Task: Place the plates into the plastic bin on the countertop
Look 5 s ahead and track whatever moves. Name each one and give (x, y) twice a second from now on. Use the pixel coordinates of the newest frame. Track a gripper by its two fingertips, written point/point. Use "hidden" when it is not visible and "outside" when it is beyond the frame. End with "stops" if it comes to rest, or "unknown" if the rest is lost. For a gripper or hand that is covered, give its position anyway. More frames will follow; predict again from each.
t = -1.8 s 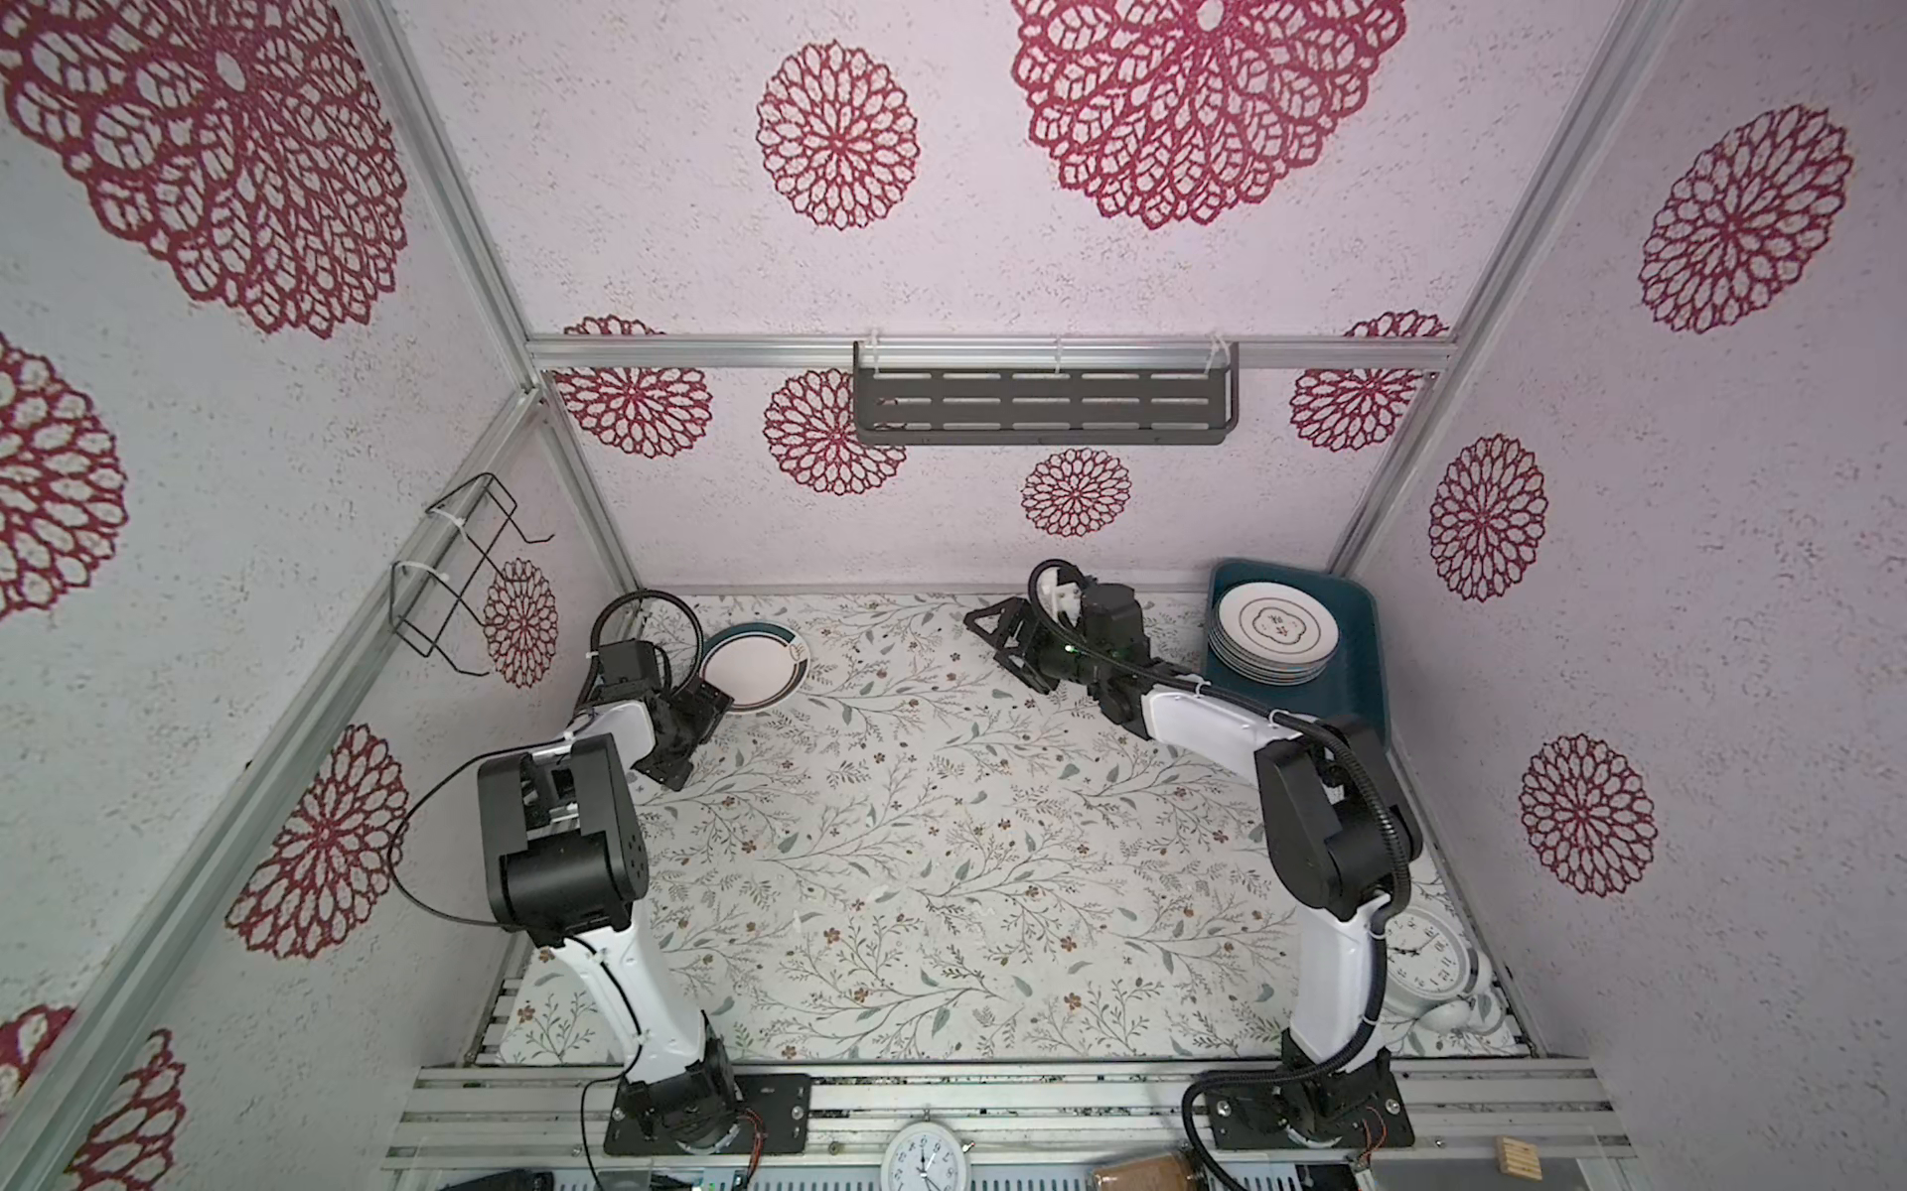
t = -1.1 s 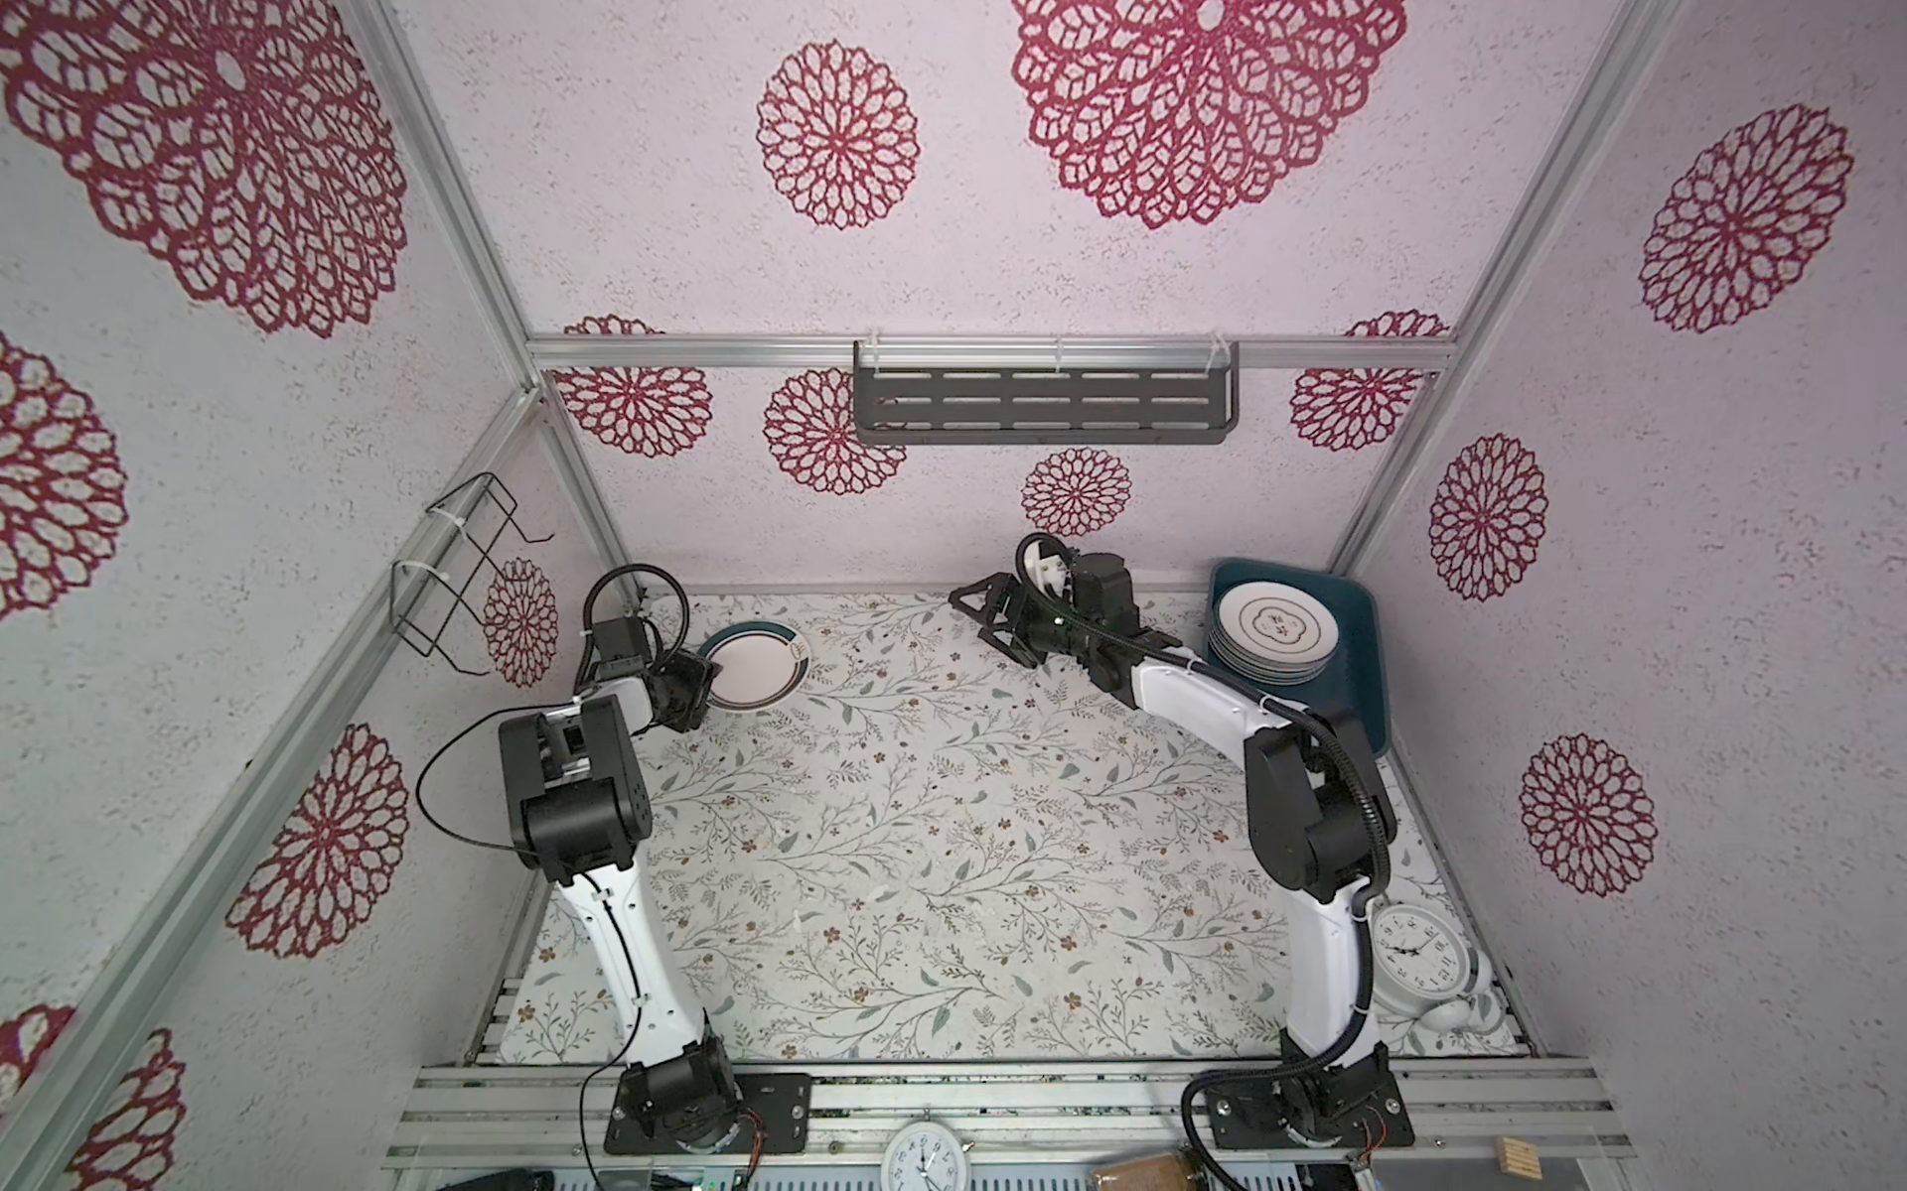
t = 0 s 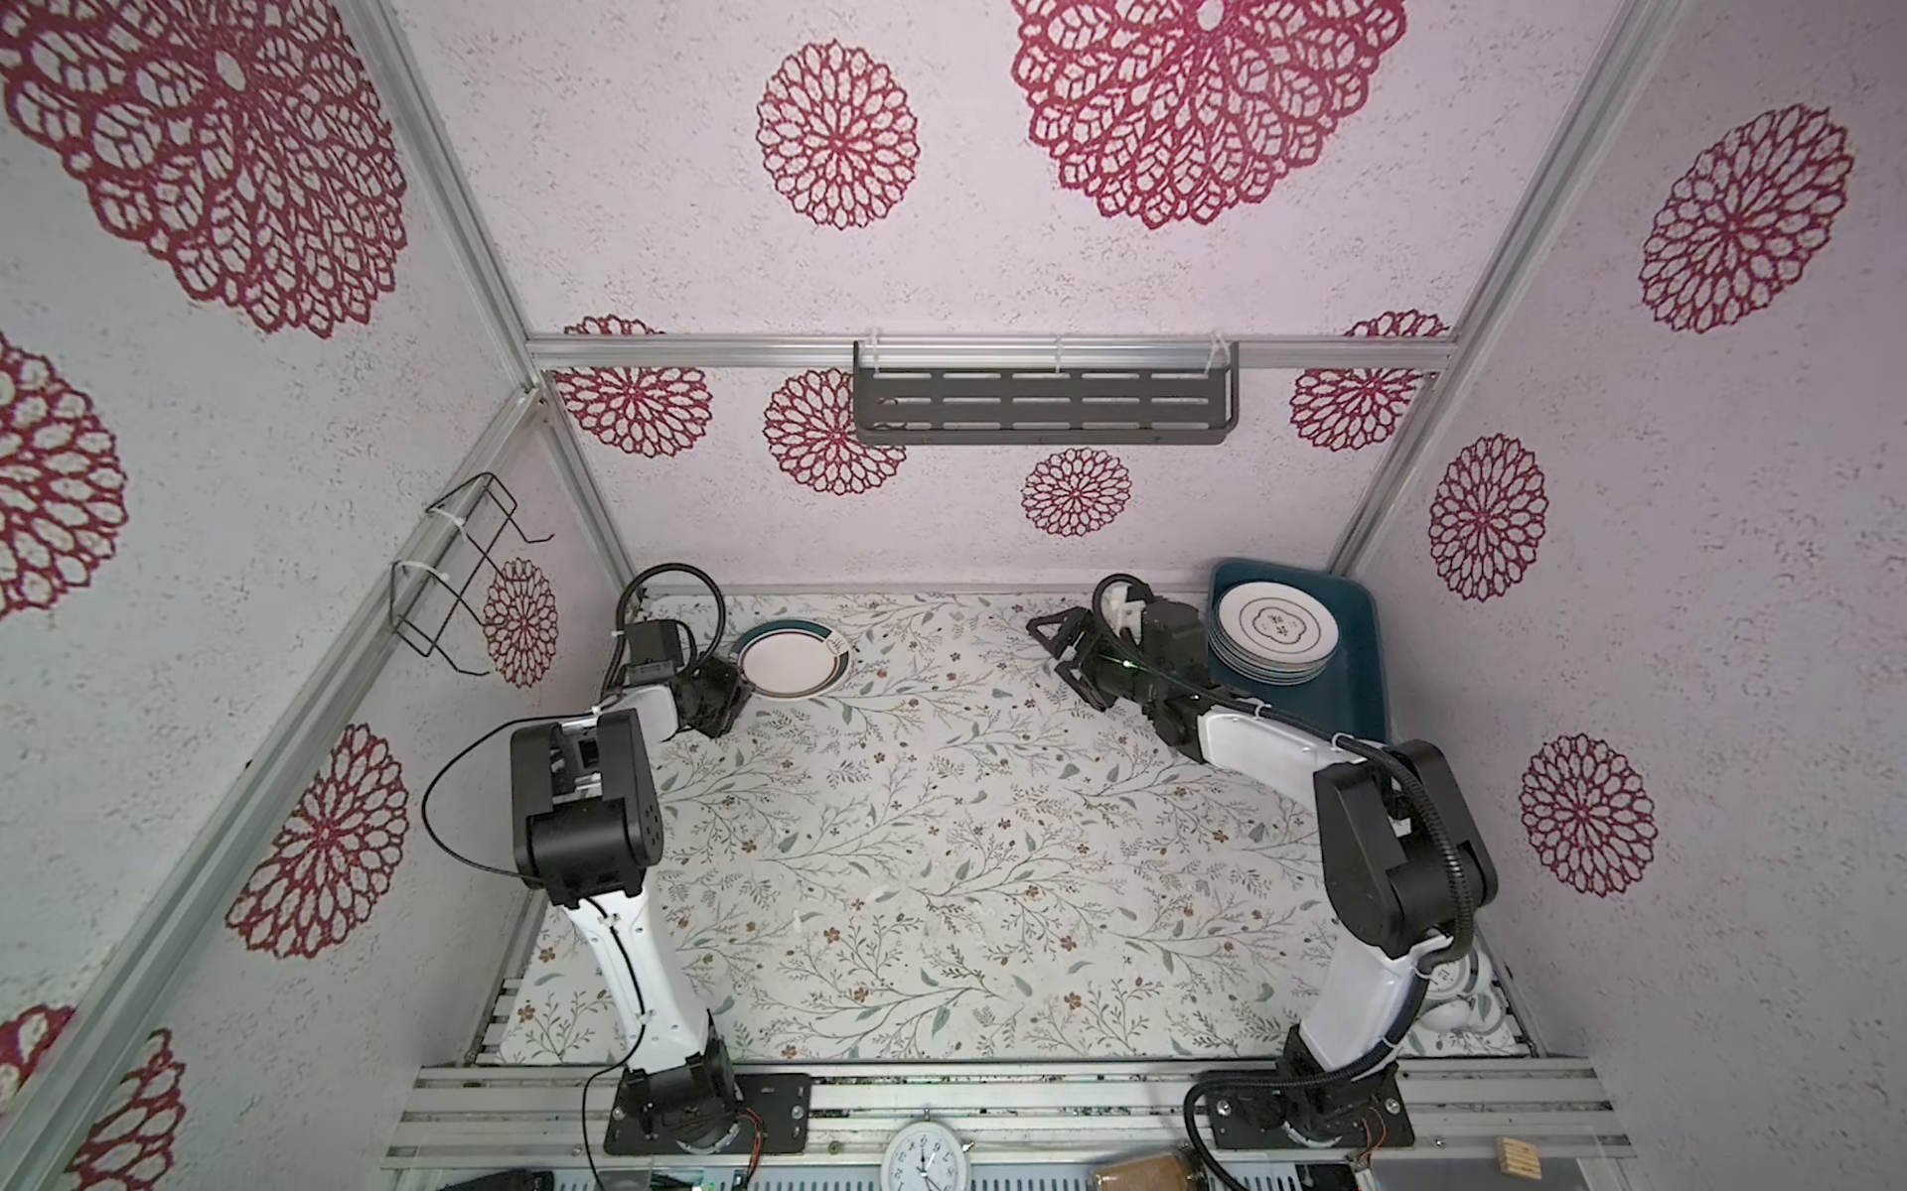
white plate with green and red rim: (790, 658) (918, 622) (1004, 622) (1026, 623) (1028, 629) (1037, 644) (1094, 645) (1191, 629) (1261, 631) (1277, 629) (1276, 625)
left gripper: (748, 685)/(739, 670) (864, 646)/(855, 631) (945, 637)/(938, 622) (968, 634)/(959, 619) (967, 632)/(957, 612) (958, 622)/(944, 591) (957, 607)/(934, 583) (975, 591)/(958, 567) (992, 585)/(979, 561) stops
right gripper: (1028, 622)/(1058, 667) (1076, 622)/(1105, 664) (1074, 626)/(1101, 666) (1079, 631)/(1095, 660) (1082, 643)/(1091, 660) (1092, 657)/(1098, 672) (1144, 662)/(1150, 676) (1237, 655)/(1242, 668) (1301, 658)/(1300, 672) (1314, 646)/(1312, 663) (1315, 630)/(1316, 652)

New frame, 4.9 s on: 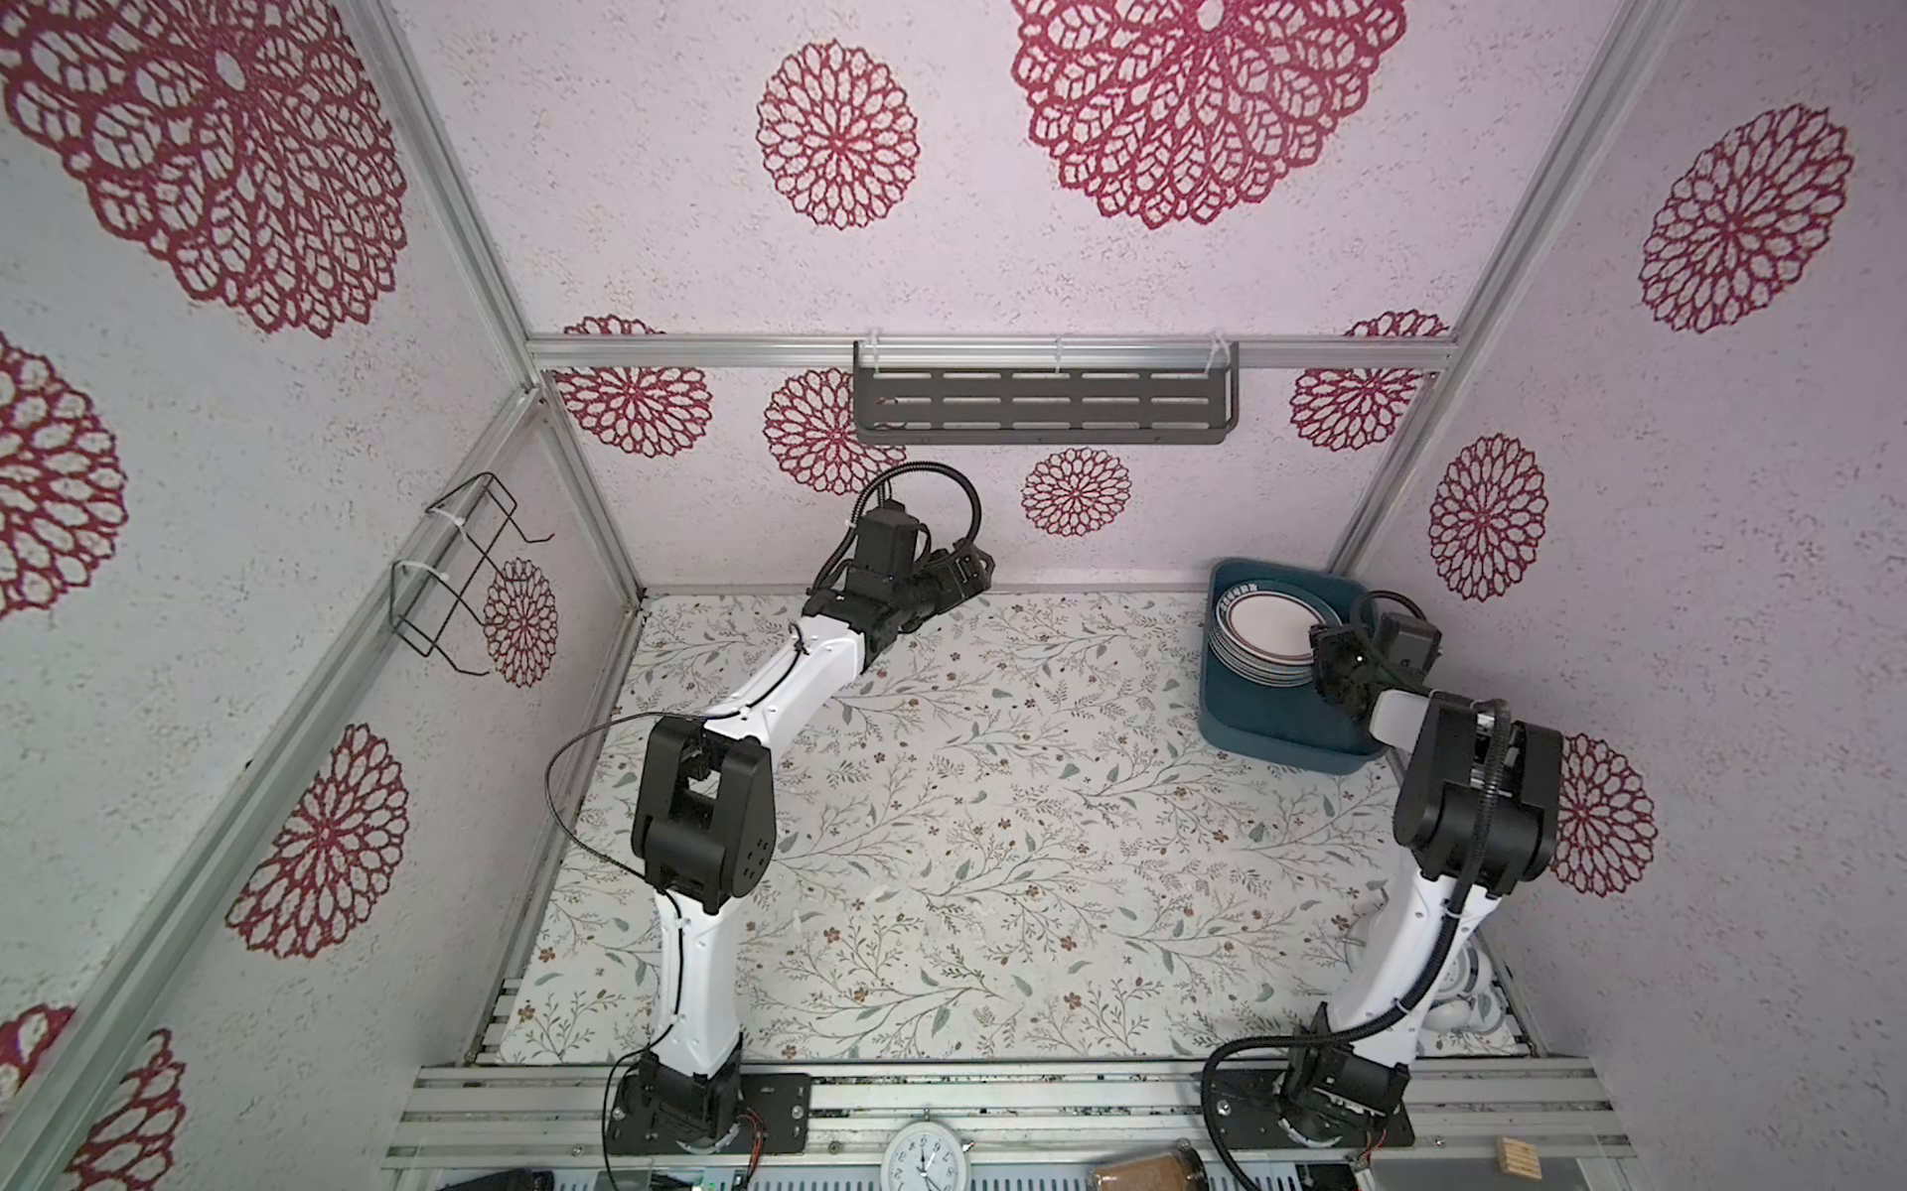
left gripper: (992, 575)/(980, 554) (974, 608)/(962, 584) (923, 623)/(909, 594) (829, 662)/(806, 645) (721, 722)/(682, 733) (685, 744)/(641, 762) stops
right gripper: (1314, 631)/(1314, 652) (1318, 620)/(1327, 656) (1326, 630)/(1341, 666) (1330, 675)/(1349, 709) (1327, 749)/(1347, 780) (1323, 777)/(1344, 804) (1272, 773)/(1278, 802) (1232, 768)/(1227, 799) stops

